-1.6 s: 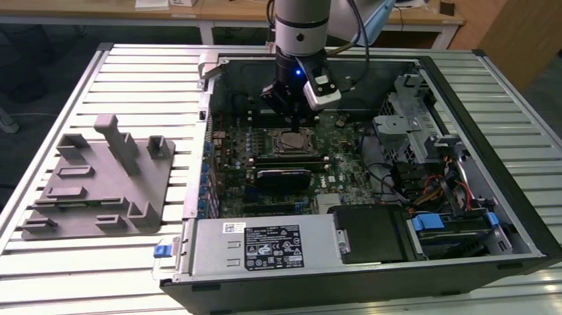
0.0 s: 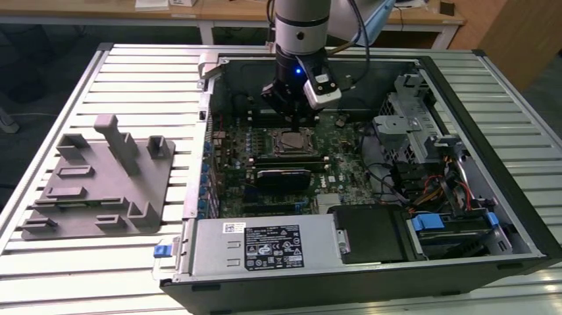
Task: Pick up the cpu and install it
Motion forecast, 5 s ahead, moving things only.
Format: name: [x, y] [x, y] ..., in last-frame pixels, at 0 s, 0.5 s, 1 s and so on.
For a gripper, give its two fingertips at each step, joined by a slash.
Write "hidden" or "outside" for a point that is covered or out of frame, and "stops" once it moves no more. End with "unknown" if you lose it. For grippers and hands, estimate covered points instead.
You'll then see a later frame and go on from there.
gripper: [296, 131]/[295, 131] [296, 129]/[296, 129] [296, 128]/[296, 128] [296, 128]/[296, 128] [297, 130]/[296, 130] [297, 133]/[297, 133] [297, 136]/[297, 136] [298, 139]/[298, 139] [298, 141]/[298, 141] stops

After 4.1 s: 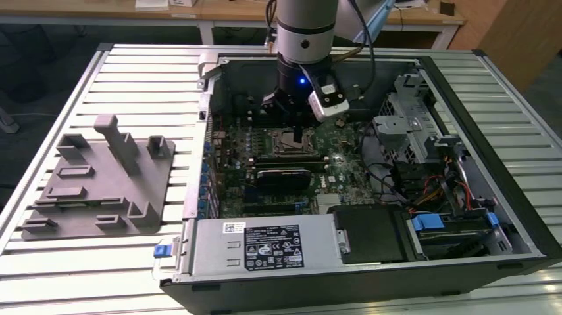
gripper: [298, 141]/[298, 141] [298, 142]/[298, 142] [298, 144]/[297, 144] [296, 147]/[296, 147] [295, 148]/[295, 148] [294, 150]/[294, 150] stops

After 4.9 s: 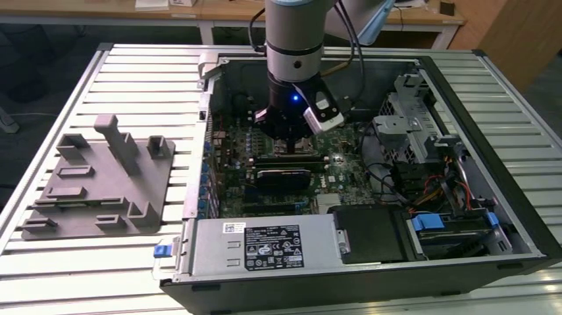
gripper: [291, 152]/[291, 152] [290, 153]/[290, 153] [289, 154]/[289, 154] [286, 154]/[286, 154] [284, 155]/[283, 155] [281, 155]/[281, 155] [280, 156]/[280, 156] [278, 156]/[278, 156] stops

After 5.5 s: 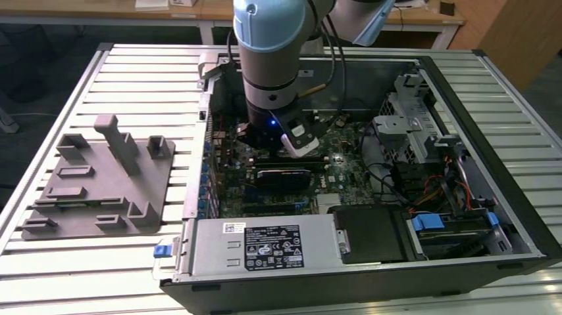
gripper: [274, 157]/[274, 157] [274, 156]/[274, 156] [273, 156]/[273, 156] [269, 156]/[269, 156] [269, 152]/[269, 152] [269, 147]/[269, 147] [269, 143]/[269, 143] [269, 142]/[269, 142] [271, 142]/[271, 142] [277, 142]/[277, 142] [281, 141]/[280, 141]

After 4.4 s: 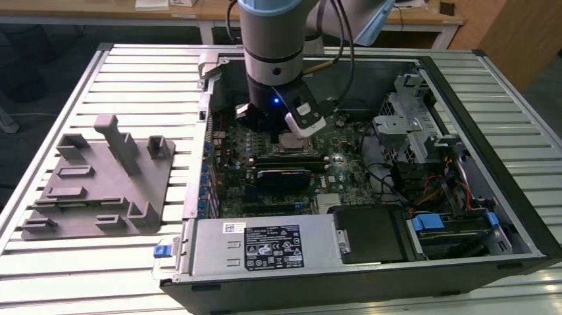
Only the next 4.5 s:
gripper: [276, 142]/[276, 142] [280, 141]/[280, 141] [283, 141]/[283, 141] [287, 140]/[287, 141] [291, 139]/[291, 139] [295, 137]/[295, 137] [298, 136]/[298, 136] stops

